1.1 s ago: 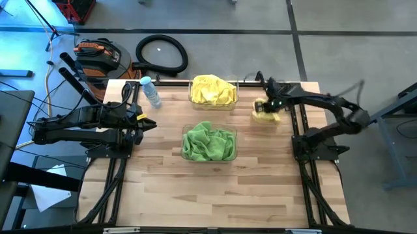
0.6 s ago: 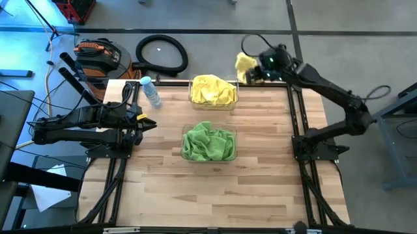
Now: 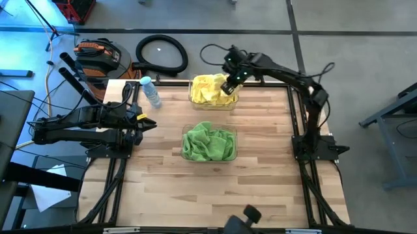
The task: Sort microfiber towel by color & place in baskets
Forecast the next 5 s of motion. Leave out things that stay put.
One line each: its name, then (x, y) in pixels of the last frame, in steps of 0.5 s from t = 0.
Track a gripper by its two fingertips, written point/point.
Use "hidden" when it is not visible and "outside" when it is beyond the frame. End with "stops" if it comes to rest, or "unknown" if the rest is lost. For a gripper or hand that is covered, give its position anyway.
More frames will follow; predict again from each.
robot's left gripper: (156, 123)/(157, 125) (156, 123)/(157, 125) (156, 123)/(157, 125) (156, 123)/(157, 125) (156, 123)/(157, 125) (164, 123)/(164, 125) (167, 131)/(167, 133) (163, 133)/(163, 136) (165, 129)/(165, 131) stops
robot's right gripper: (228, 84)/(228, 84) (223, 91)/(223, 91) (223, 96)/(223, 95) (224, 90)/(226, 87) (227, 87)/(230, 84) (237, 105)/(238, 101) (241, 109)/(242, 106) (241, 109)/(243, 105) (240, 111)/(242, 107) (239, 126)/(239, 126) (246, 135)/(246, 135)

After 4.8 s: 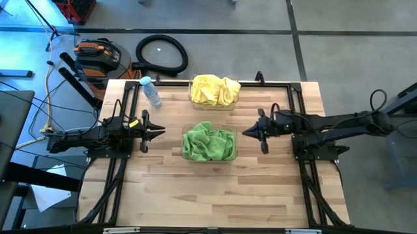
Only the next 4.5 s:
robot's right gripper: (242, 134)/(242, 134) (253, 135)/(253, 135) (261, 134)/(261, 134) (261, 137)/(261, 137) stops

